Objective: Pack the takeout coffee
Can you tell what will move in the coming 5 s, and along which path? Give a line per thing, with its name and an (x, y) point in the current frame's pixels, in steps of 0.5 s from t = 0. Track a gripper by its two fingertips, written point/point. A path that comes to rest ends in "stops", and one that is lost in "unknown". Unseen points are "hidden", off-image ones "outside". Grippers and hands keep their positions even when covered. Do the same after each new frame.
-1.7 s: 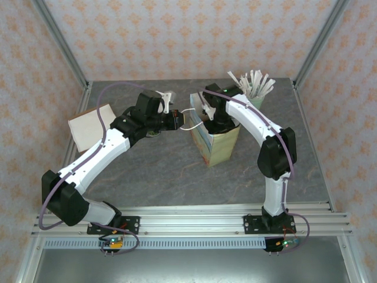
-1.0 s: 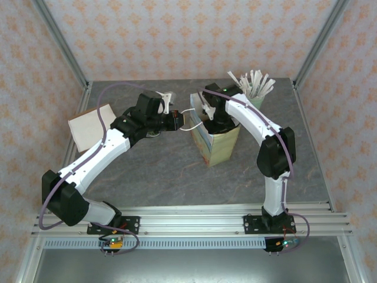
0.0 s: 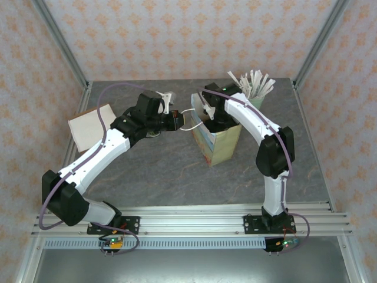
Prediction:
robot's left gripper: (184, 120)/(184, 120) (184, 120)/(184, 120) (184, 120)/(184, 120) (184, 120)/(184, 120) (184, 120)/(184, 120) (178, 116)/(188, 116) (168, 103)/(184, 102) (162, 100)/(179, 98) (157, 100)/(175, 97) stops
robot's right gripper: (211, 139)/(226, 133) (210, 137)/(226, 130) (209, 133)/(227, 125) (209, 128)/(227, 121) (209, 113)/(229, 107) (222, 98)/(245, 94) (270, 78)/(292, 86) (263, 84)/(277, 88) (251, 89)/(262, 92) (250, 88)/(255, 89) (250, 82)/(255, 83)

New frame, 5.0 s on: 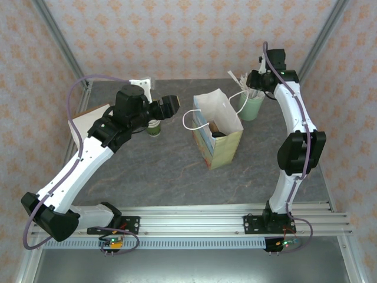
white wrapped straw: (250, 92) (250, 92) (251, 91) (252, 90) (248, 83) (236, 86) (224, 114) (217, 123) hidden hidden hidden
robot's left gripper: (158, 102)/(176, 99) (159, 102)/(177, 100) (159, 102)/(177, 100) (159, 104)/(177, 101) (156, 107)/(174, 105) (150, 108)/(169, 106) (151, 111)/(169, 109) (137, 113)/(155, 108) (93, 126)/(107, 114) (100, 126)/(113, 119) (106, 127)/(117, 122)
robot's right gripper: (250, 82)/(255, 83) (249, 84)/(255, 86) (251, 87)/(255, 87) (257, 83)/(257, 83) (279, 59)/(279, 60) (247, 83)/(248, 83) (233, 101)/(234, 101) (218, 99)/(227, 100) (218, 86)/(234, 84) (205, 92)/(221, 88) (203, 93)/(219, 89)

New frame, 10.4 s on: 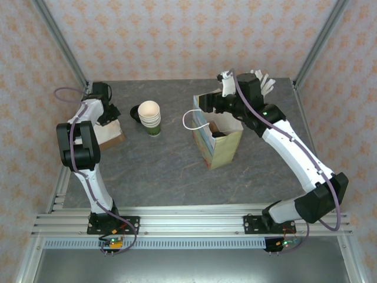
white paper napkin: (95, 127) (97, 125) (98, 123) (99, 119) (100, 98) (133, 97) (174, 99) (215, 102) (223, 107) (224, 112) (226, 119)
robot's left gripper: (110, 120)/(112, 119) (103, 110)/(104, 109) (104, 114)/(106, 113) (104, 113)/(104, 113) (93, 89)/(93, 89) (157, 69)/(157, 69) (224, 79)/(224, 79) (231, 91)/(231, 91) (226, 92)/(226, 92) (226, 91)/(226, 91) (217, 95)/(229, 95)
robot's right gripper: (200, 99)/(214, 95) (200, 99)/(214, 96) (200, 99)/(214, 96) (201, 99)/(215, 96) (199, 95)/(214, 90) (223, 88)/(242, 87) (270, 88)/(291, 95) (268, 94)/(289, 100) (264, 96)/(284, 101) (263, 97)/(283, 102) (258, 98)/(277, 103)

